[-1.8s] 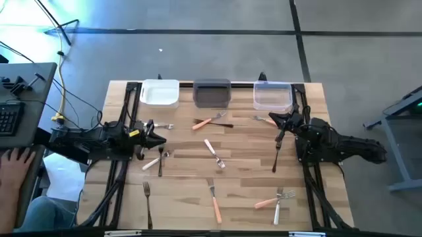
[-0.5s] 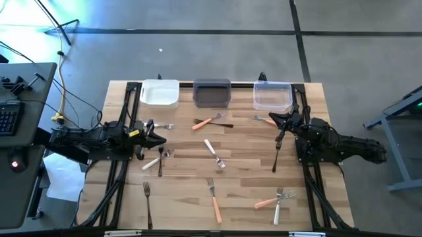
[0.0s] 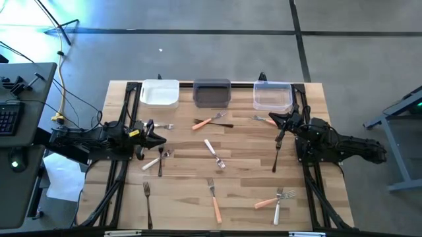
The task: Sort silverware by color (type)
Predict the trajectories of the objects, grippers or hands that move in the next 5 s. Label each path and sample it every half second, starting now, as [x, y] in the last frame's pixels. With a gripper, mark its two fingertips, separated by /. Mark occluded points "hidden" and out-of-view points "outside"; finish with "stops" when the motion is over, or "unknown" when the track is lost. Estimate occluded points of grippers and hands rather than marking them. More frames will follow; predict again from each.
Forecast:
orange-handled fork: [268, 122] [268, 122] [268, 122] [268, 122] [268, 122] [268, 122] [268, 122] [268, 122] [268, 123] [267, 122] [266, 106]
robot's right gripper: [270, 113]/[270, 113] [270, 113]/[270, 113] [270, 113]/[270, 113] [270, 113]/[270, 113] [272, 110]/[272, 110] [267, 118]/[270, 115] [264, 121]/[269, 115] [265, 125]/[270, 120] [267, 126]/[269, 124] [265, 125]/[266, 124] [266, 104]/[267, 103]

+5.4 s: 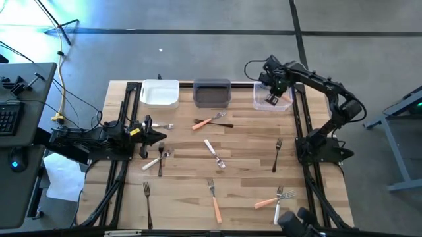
robot's left gripper: [166, 137]/[166, 137] [166, 137]/[166, 137] [166, 137]/[166, 137] [166, 137]/[166, 137] [166, 136]/[166, 136] [166, 131]/[166, 131] [169, 129]/[169, 129] [179, 127]/[179, 127] [172, 131]/[172, 131] [160, 130]/[160, 131] [160, 123]/[160, 129]
robot's right gripper: [275, 94]/[275, 93] [273, 97]/[274, 96] [273, 98]/[274, 98] [273, 101]/[275, 98] [272, 97]/[275, 93] [260, 90]/[260, 90] [246, 100]/[246, 100] stops

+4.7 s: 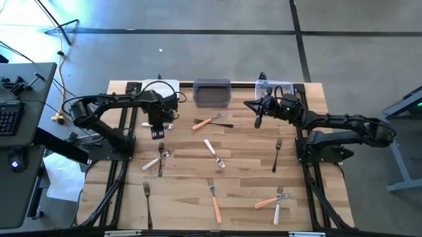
white-handled fork: [158, 126] [158, 126] [158, 126] [158, 126] [158, 126] [158, 122] [158, 102] [160, 91] [162, 93] stops
robot's left gripper: [157, 127]/[158, 131] [160, 123]/[160, 128] [162, 122]/[162, 126] [161, 124]/[162, 129] [161, 126]/[161, 128] [162, 124]/[162, 124] [165, 100]/[165, 100] [165, 90]/[165, 90] [165, 91]/[165, 91] [165, 94]/[165, 94] [165, 94]/[166, 95]

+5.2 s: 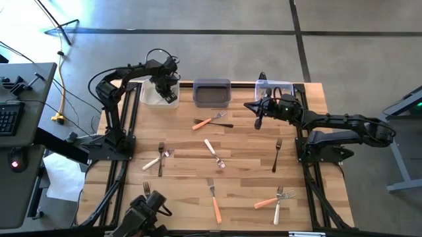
black fork: [161, 159] [161, 159] [161, 159] [161, 159] [161, 159] [161, 159] [159, 159] [157, 156] [156, 152] stops
robot's left gripper: [166, 97]/[166, 97] [163, 91]/[166, 94] [157, 105]/[162, 108] [150, 140]/[153, 142] [159, 156]/[160, 156] [157, 151]/[165, 151] [155, 150]/[162, 151] [156, 149]/[159, 150] [163, 142]/[163, 142] [175, 131]/[175, 131] [185, 130]/[185, 130]
robot's right gripper: [244, 104]/[244, 104] [244, 104]/[244, 104] [244, 104]/[244, 104] [244, 105]/[244, 105] [244, 105]/[244, 105] [244, 105]/[244, 105] [244, 105]/[244, 105] [244, 105]/[244, 105] [244, 105]/[244, 105] [244, 104]/[244, 104] [242, 115]/[242, 114]

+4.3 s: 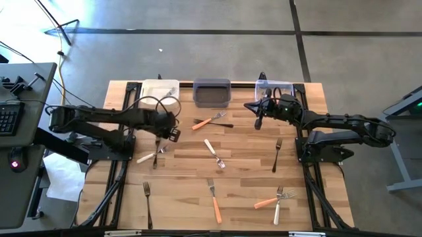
robot's left gripper: [171, 134]/[171, 134] [182, 130]/[182, 130] [185, 132]/[185, 132] [182, 131]/[182, 131] [174, 130]/[174, 130] [165, 128]/[167, 132] [152, 129]/[155, 133] [146, 138]/[148, 141] [147, 139]/[154, 144] [150, 142]/[158, 147] [153, 144]/[161, 149]
robot's right gripper: [244, 104]/[244, 104] [243, 111]/[243, 111] [241, 118]/[241, 118] [241, 118]/[241, 118] [236, 122]/[236, 122] [233, 121]/[233, 121] stops

